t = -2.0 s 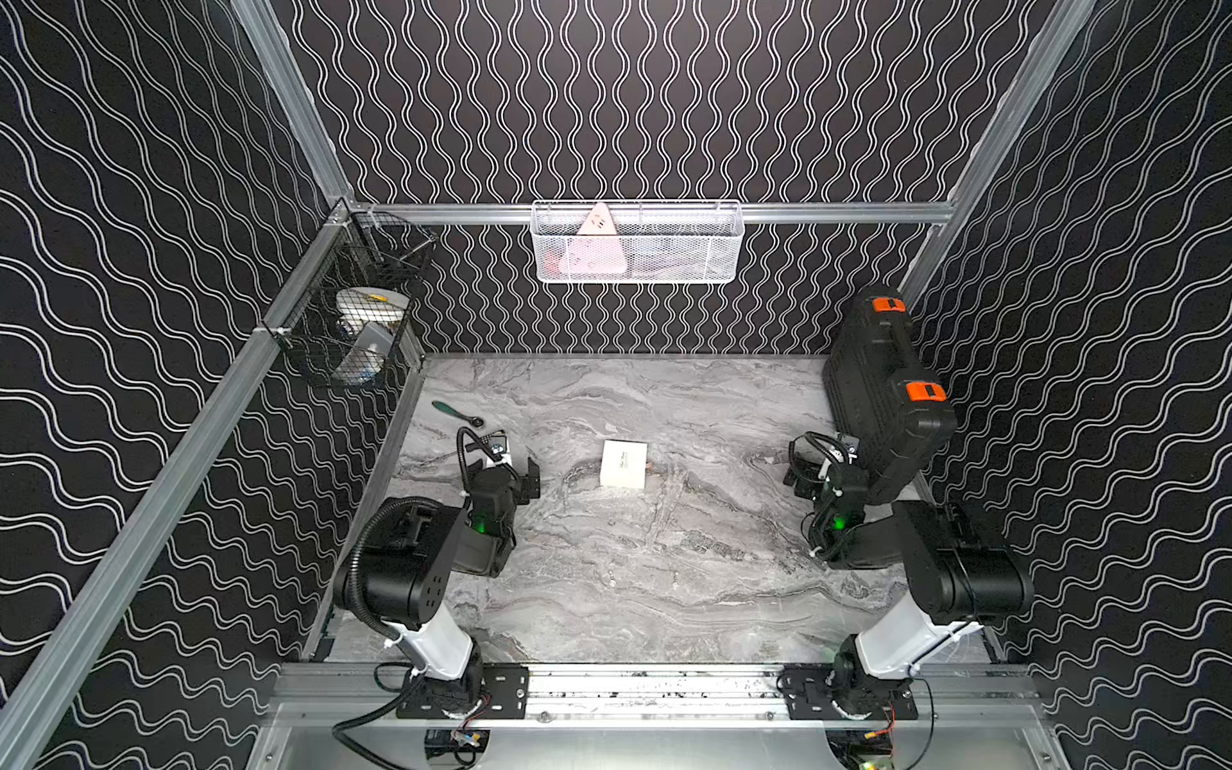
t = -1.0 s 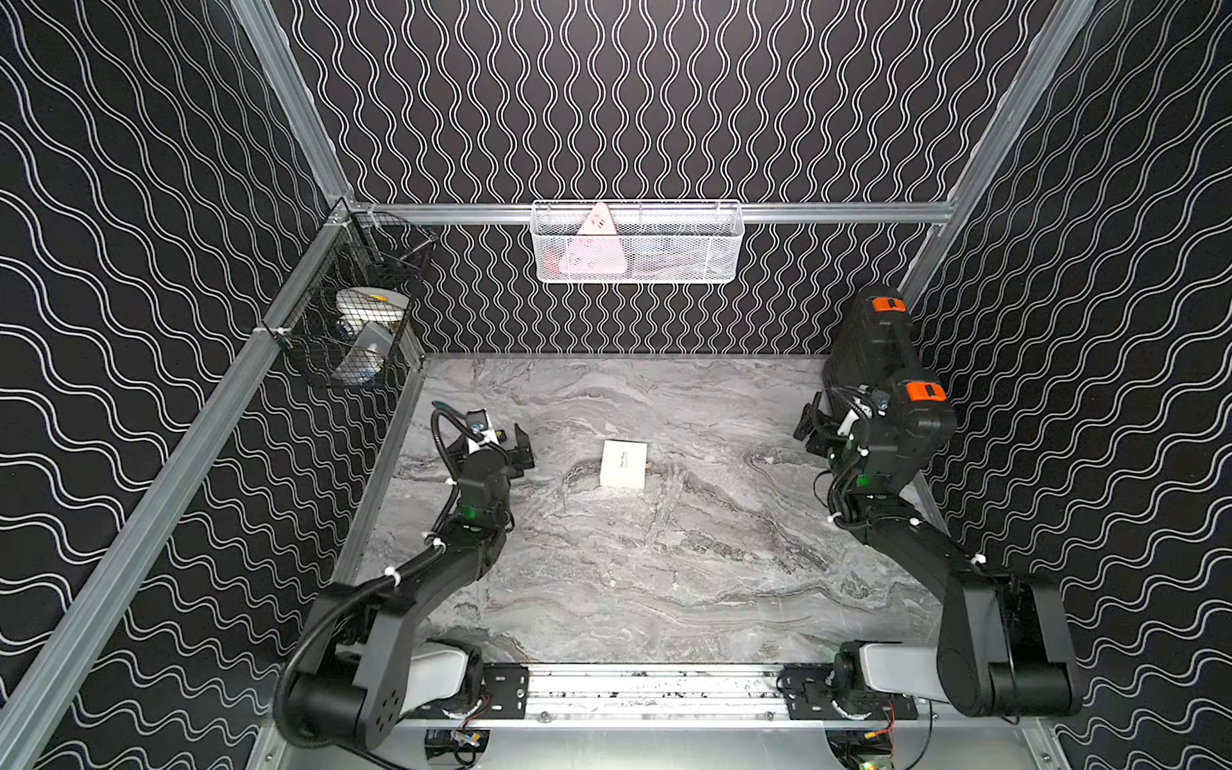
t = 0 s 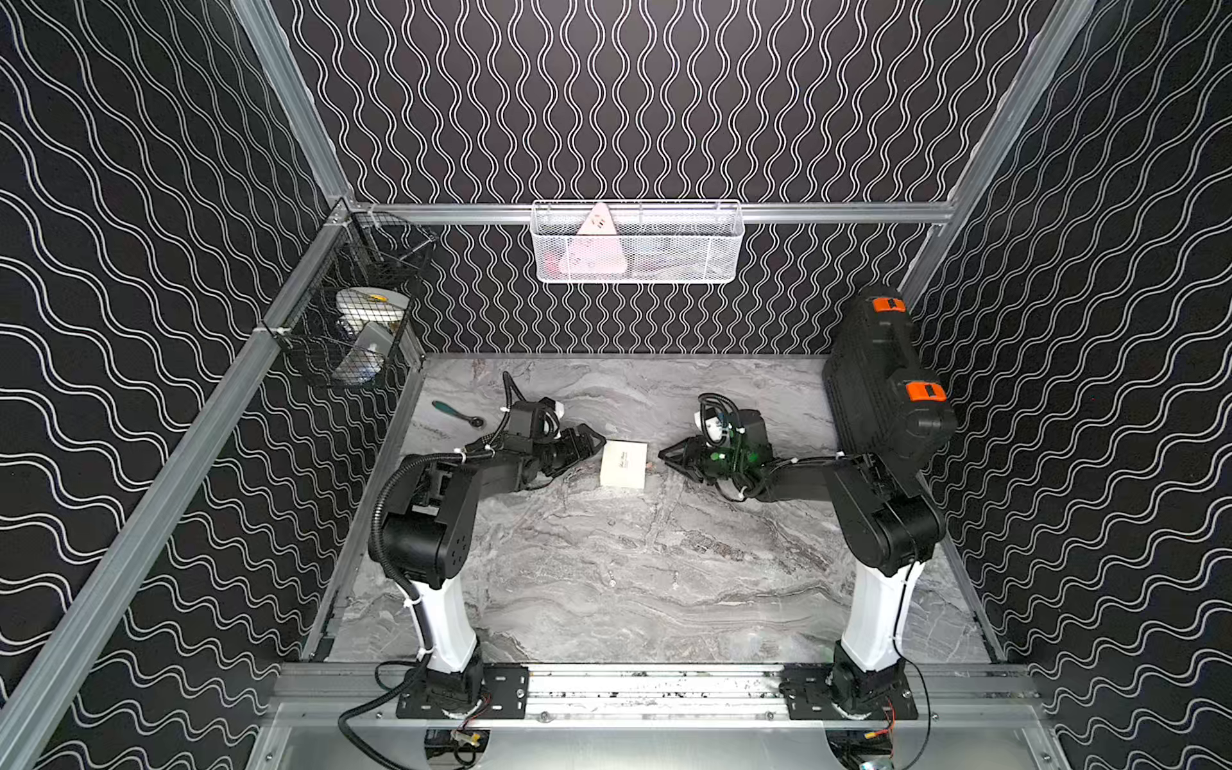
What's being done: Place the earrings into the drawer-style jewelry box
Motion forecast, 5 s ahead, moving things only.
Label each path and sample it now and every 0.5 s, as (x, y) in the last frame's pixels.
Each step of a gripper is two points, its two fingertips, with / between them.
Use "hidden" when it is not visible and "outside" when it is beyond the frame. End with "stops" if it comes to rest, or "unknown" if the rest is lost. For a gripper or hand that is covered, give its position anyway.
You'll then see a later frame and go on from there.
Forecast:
cream drawer-style jewelry box: (624, 464) (624, 464) (623, 464) (622, 464) (622, 464) (622, 464) (624, 464) (629, 464) (642, 462) stops
robot's right gripper: (660, 455)/(666, 461) (649, 466)/(654, 470) (647, 467)/(650, 471) (645, 464)/(647, 467) (645, 464)/(645, 464) (646, 462)/(646, 462) (650, 465)/(650, 465) (658, 465)/(659, 465) (680, 465)/(680, 465) (689, 461)/(690, 461) (691, 464)/(691, 464)

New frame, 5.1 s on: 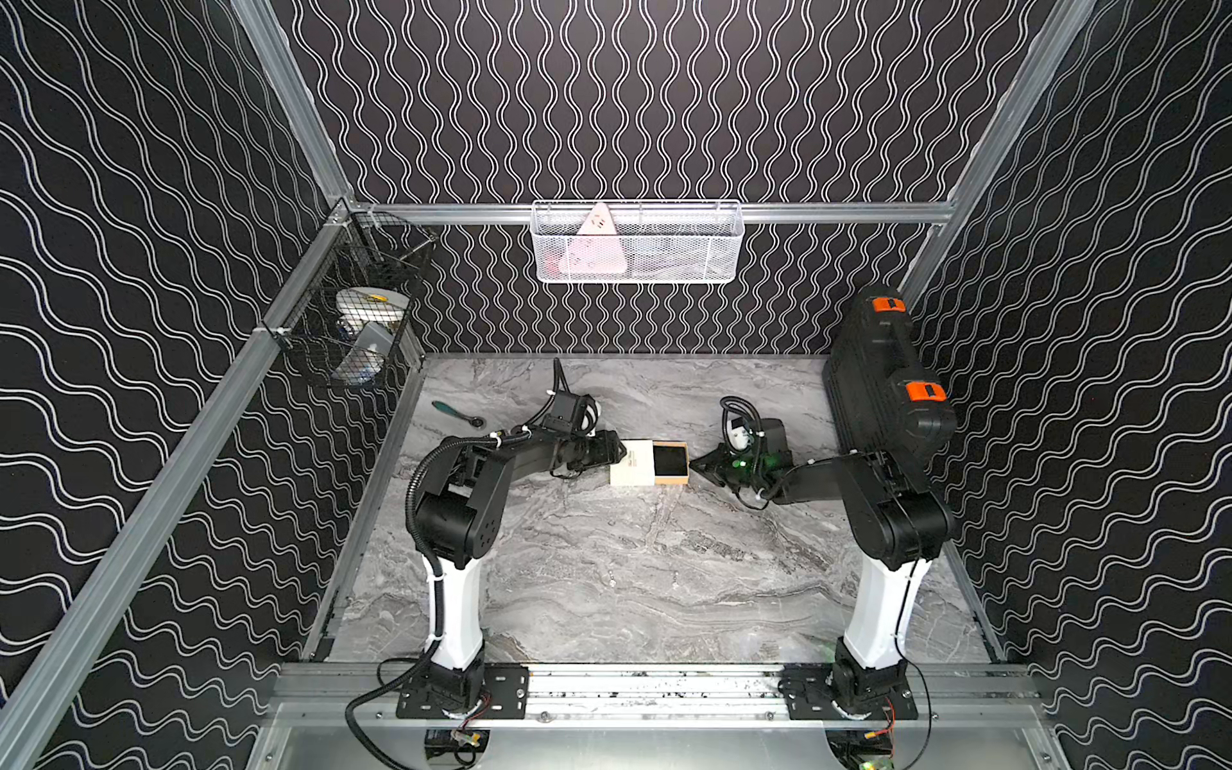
robot's left gripper: (600, 459)/(623, 454) (597, 459)/(622, 454) (582, 464)/(616, 457) (588, 482)/(624, 480) (581, 517)/(616, 518) stops
robot's right gripper: (691, 465)/(691, 465) (693, 461)/(693, 461) (704, 451)/(711, 457) (689, 516)/(699, 520) (684, 564)/(692, 564) (671, 569)/(680, 567) (674, 567)/(682, 562) (669, 576)/(679, 570) stops

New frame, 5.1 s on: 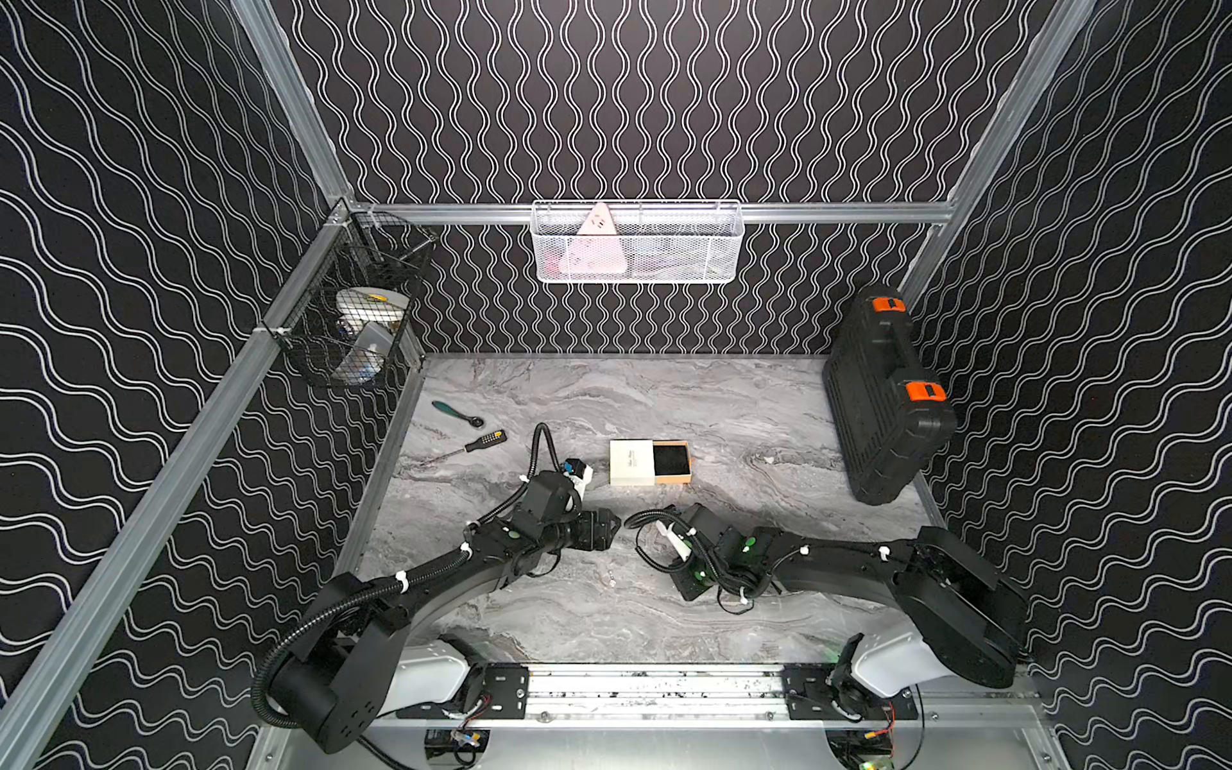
tiny earring: (666, 539) (666, 539) (666, 539) (666, 539) (666, 539) (666, 539) (663, 528) (658, 494) (655, 479) stops
robot's left gripper: (586, 519)/(620, 523) (603, 527)/(633, 528) (639, 536)/(655, 530) (655, 539)/(663, 533) (665, 540)/(669, 538) (667, 539)/(667, 538) (666, 537)/(666, 536) (653, 492)/(654, 491) (650, 478)/(650, 478) stops
robot's right gripper: (673, 576)/(676, 574) (672, 568)/(674, 567) (670, 551)/(672, 550) (672, 547)/(673, 546) (671, 545)/(672, 544) (671, 544)/(673, 543) (669, 541)/(678, 535) (695, 497)/(702, 492) (675, 486)/(677, 476) (661, 496)/(663, 484) (659, 491)/(661, 482)

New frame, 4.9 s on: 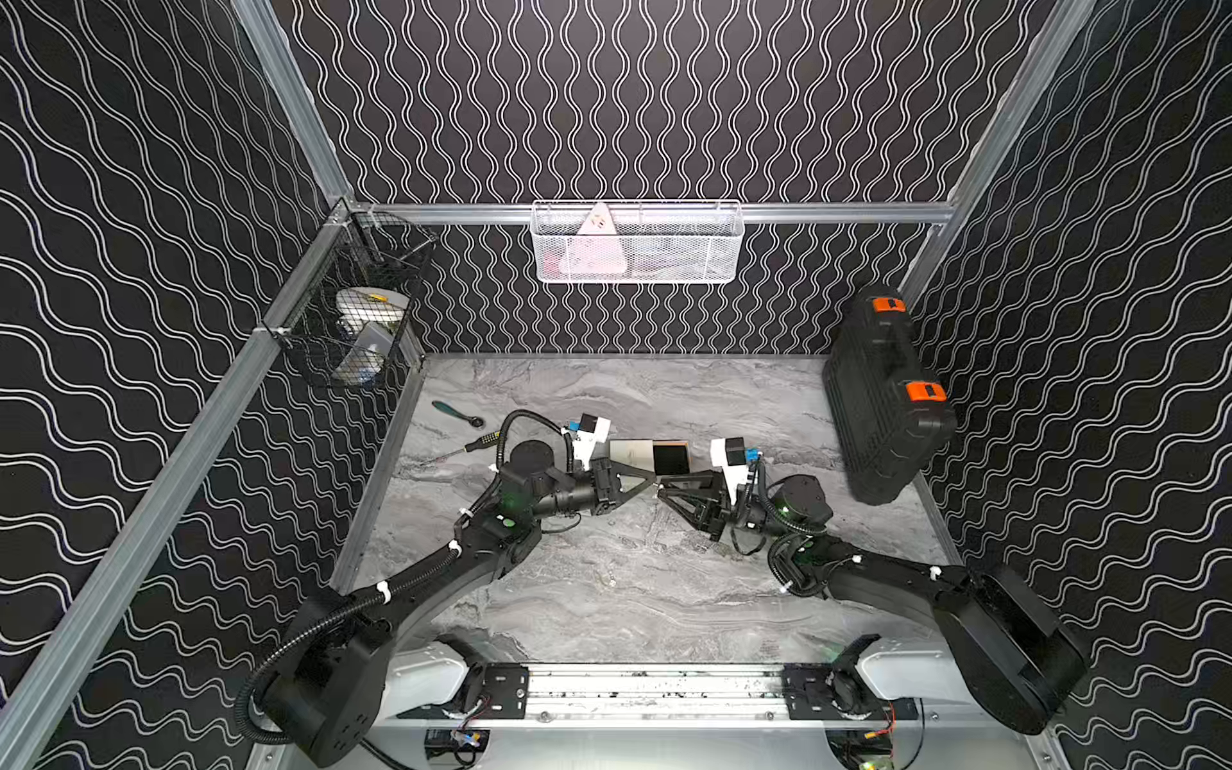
tiny earring: (656, 479) (657, 483) (659, 486) (661, 488) (664, 485) (678, 466) stops
robot's left gripper: (655, 478)/(655, 478) (655, 479)/(656, 478) (655, 478)/(656, 478) (655, 479)/(656, 478) (638, 466)/(650, 458) (606, 423)/(629, 416) (590, 414)/(615, 408) (587, 423)/(611, 417) (573, 469)/(598, 463) (560, 479)/(588, 474) (559, 480)/(587, 478)
robot's right gripper: (659, 492)/(662, 482) (660, 490)/(661, 485) (662, 487)/(662, 485) (662, 488)/(662, 486) (664, 487)/(665, 485) (689, 456)/(690, 456) (691, 453)/(692, 453) (688, 459)/(690, 459) stops

